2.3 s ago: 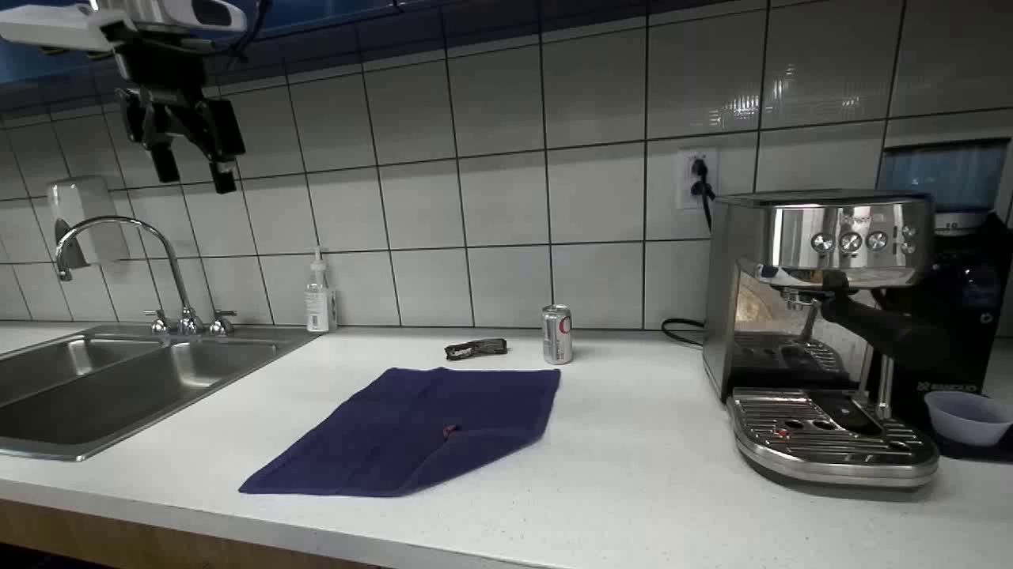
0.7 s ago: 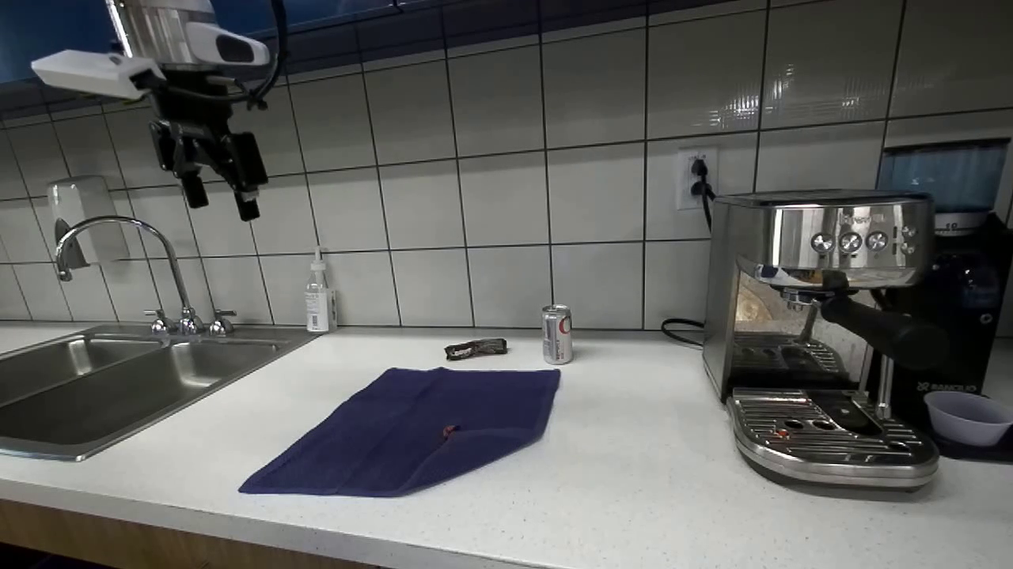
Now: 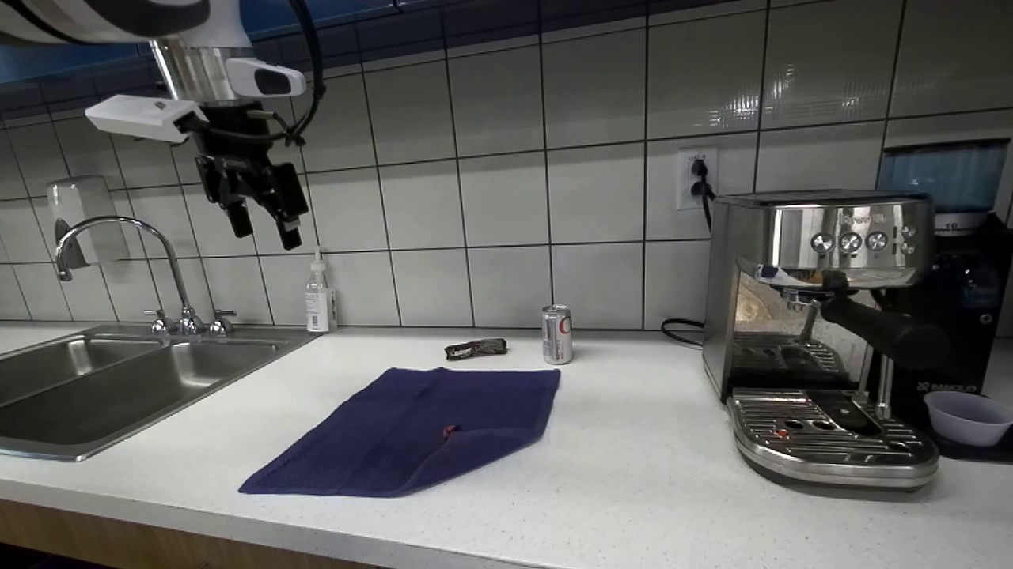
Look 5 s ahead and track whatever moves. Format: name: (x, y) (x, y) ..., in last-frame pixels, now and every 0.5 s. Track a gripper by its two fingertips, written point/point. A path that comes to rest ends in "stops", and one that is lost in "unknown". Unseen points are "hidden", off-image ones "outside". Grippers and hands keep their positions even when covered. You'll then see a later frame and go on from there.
gripper: (296, 246)/(248, 236) (330, 272)/(281, 265) (354, 302)/(304, 297) (378, 328)/(327, 325) (394, 362)/(343, 358) (393, 367)/(342, 362) (393, 371)/(342, 366) (401, 385)/(350, 379) (417, 404)/(366, 397) (432, 425)/(382, 419) (445, 448)/(395, 442)

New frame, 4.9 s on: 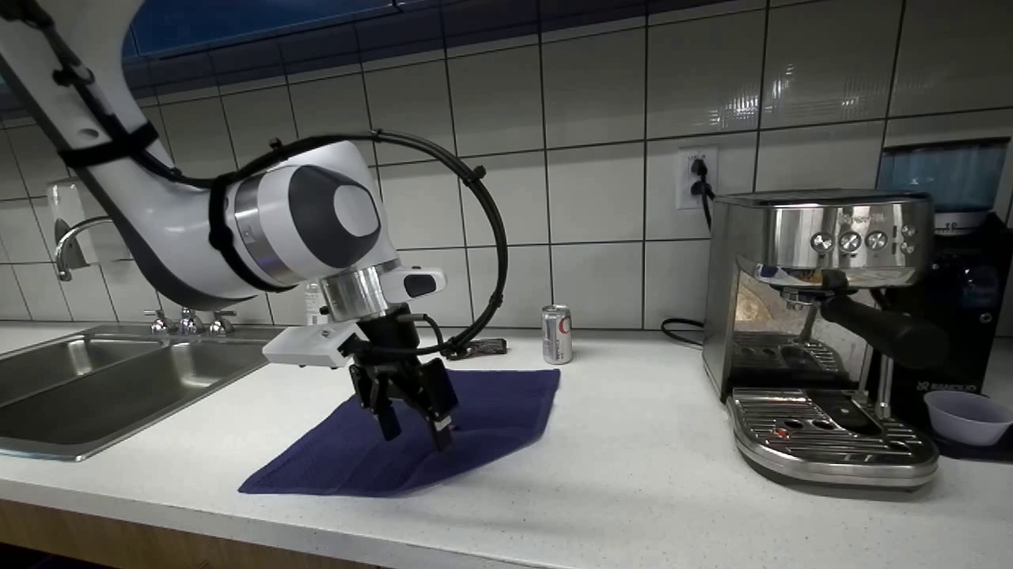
gripper: (444, 445)/(393, 439) (454, 465)/(406, 456) (460, 477)/(413, 466) (466, 478)/(420, 467) (466, 479)/(430, 470) (452, 478)/(443, 475) (447, 476)/(445, 475) (445, 466)/(443, 466) (443, 446)/(441, 446) (433, 433)/(432, 432) (418, 422)/(416, 422)

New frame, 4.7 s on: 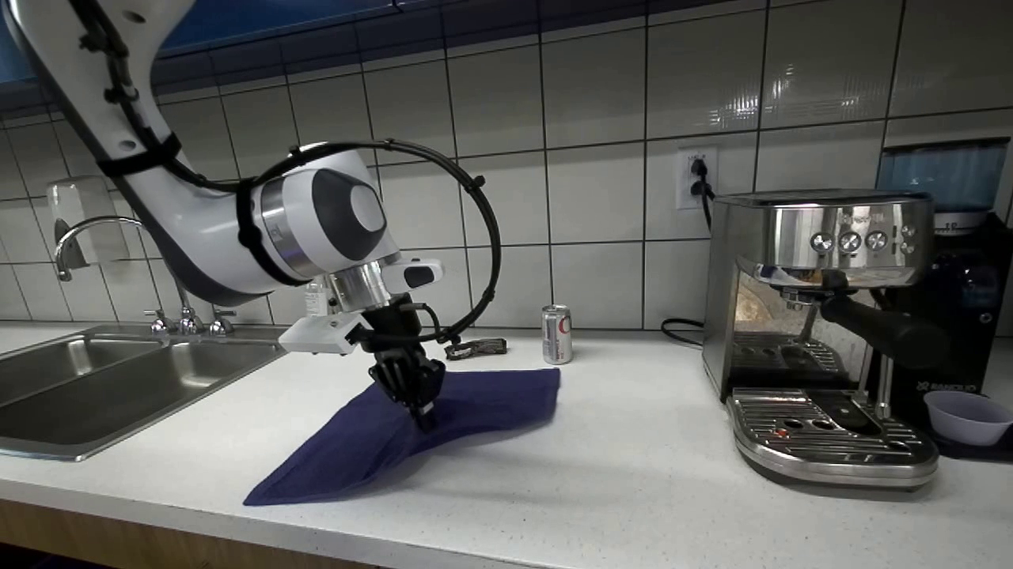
dark blue towel: (402, 428) (397, 423) (391, 416) (387, 410) (386, 404) (385, 401) stops
gripper: (428, 429)/(427, 429) (412, 418)/(411, 418) (391, 407)/(390, 407) (377, 393)/(376, 393) (380, 385)/(379, 385) (379, 384)/(378, 383) (382, 379)/(381, 379) (375, 377)/(375, 377) (374, 378)/(373, 377) (377, 375)/(376, 375) (378, 370)/(377, 370)

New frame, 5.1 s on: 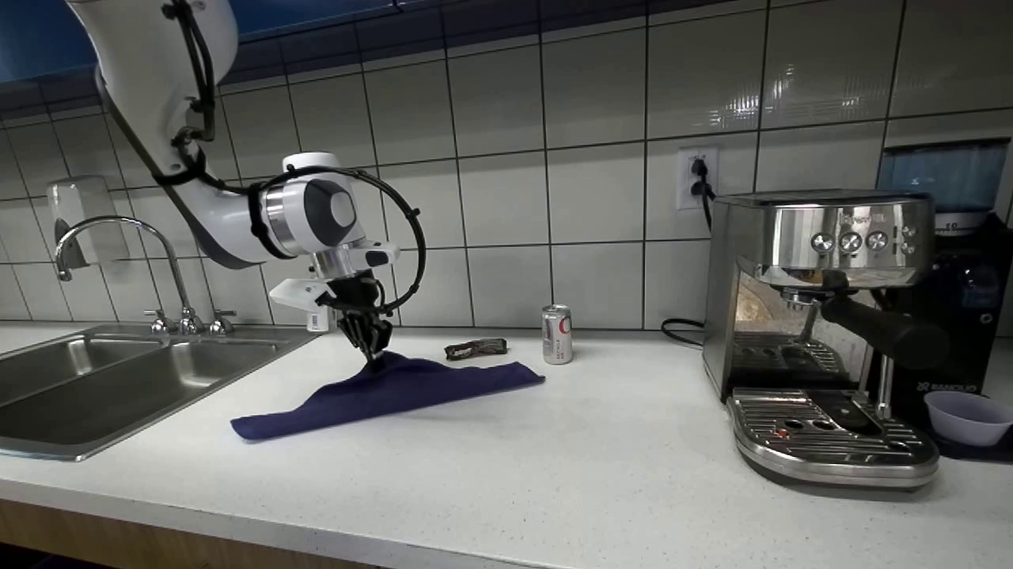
gripper: (379, 370)/(378, 370) (385, 373)/(375, 371) (392, 372)/(366, 366) (393, 373)/(361, 366) (405, 382)/(373, 375) (421, 389)/(389, 380) (416, 381)/(384, 372) (396, 368)/(363, 357) (390, 356)/(357, 345) (399, 359)/(366, 347) (415, 369)/(383, 354)

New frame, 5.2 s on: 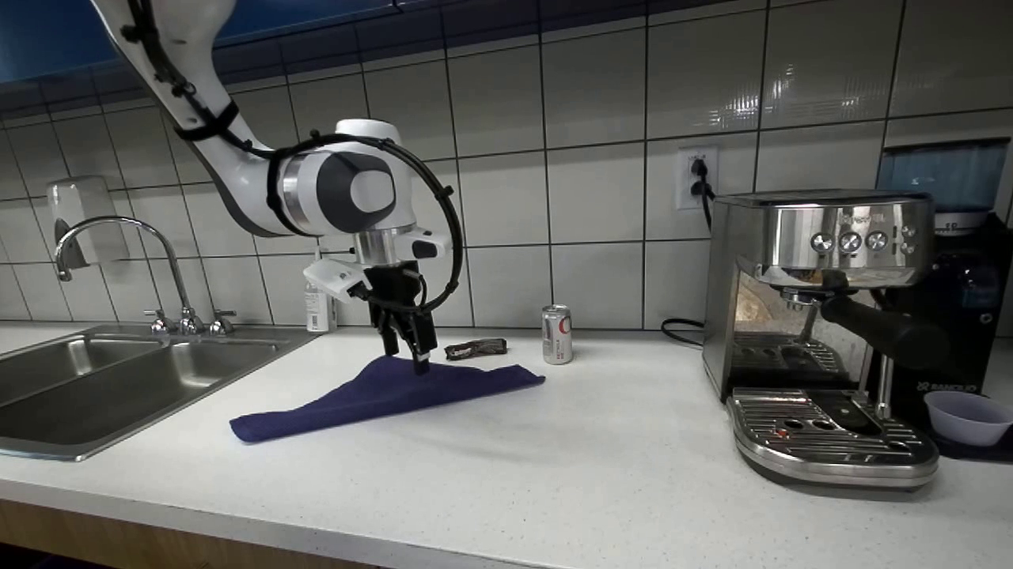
gripper: (423, 373)/(392, 357) (441, 379)/(412, 359) (463, 383)/(436, 363) (484, 383)/(460, 362) (500, 381)/(479, 360) (517, 382)/(495, 362) (523, 387)/(502, 367) (525, 388)/(507, 371) (521, 387)/(515, 382) (519, 385)/(518, 384) (520, 375)/(519, 375)

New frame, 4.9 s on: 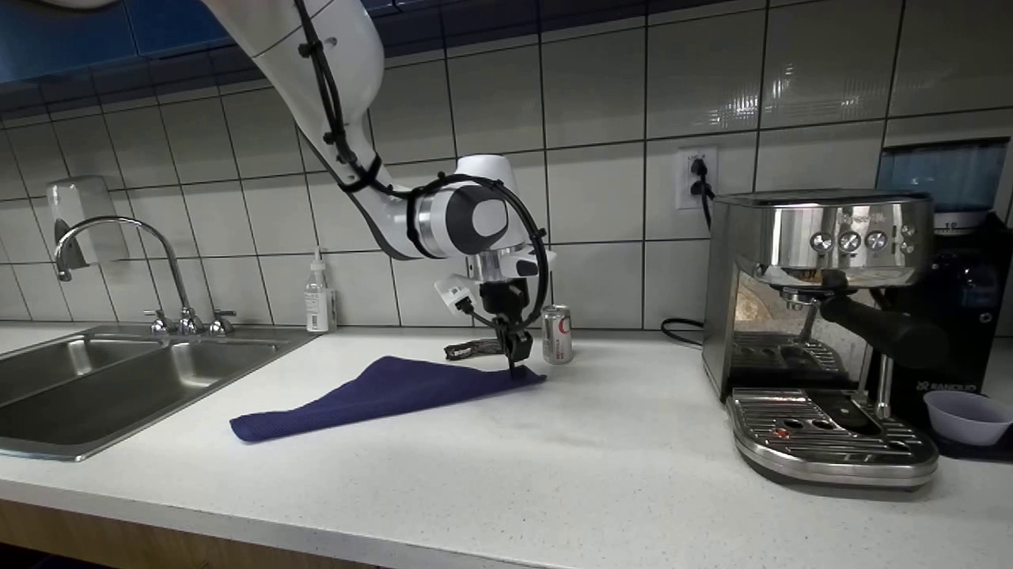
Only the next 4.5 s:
dark blue towel: (385, 394) (391, 391) (392, 389) (387, 388) (381, 388) (372, 388) (364, 390) (357, 392) (349, 393) (342, 393)
gripper: (520, 380)/(519, 379) (518, 362)/(517, 361) (504, 350)/(503, 349) (479, 342)/(478, 341) (453, 339)/(452, 338) (426, 338)/(425, 338) (392, 341)/(390, 340) (370, 346)/(369, 345) (365, 349)/(364, 348) (352, 346)/(351, 345)

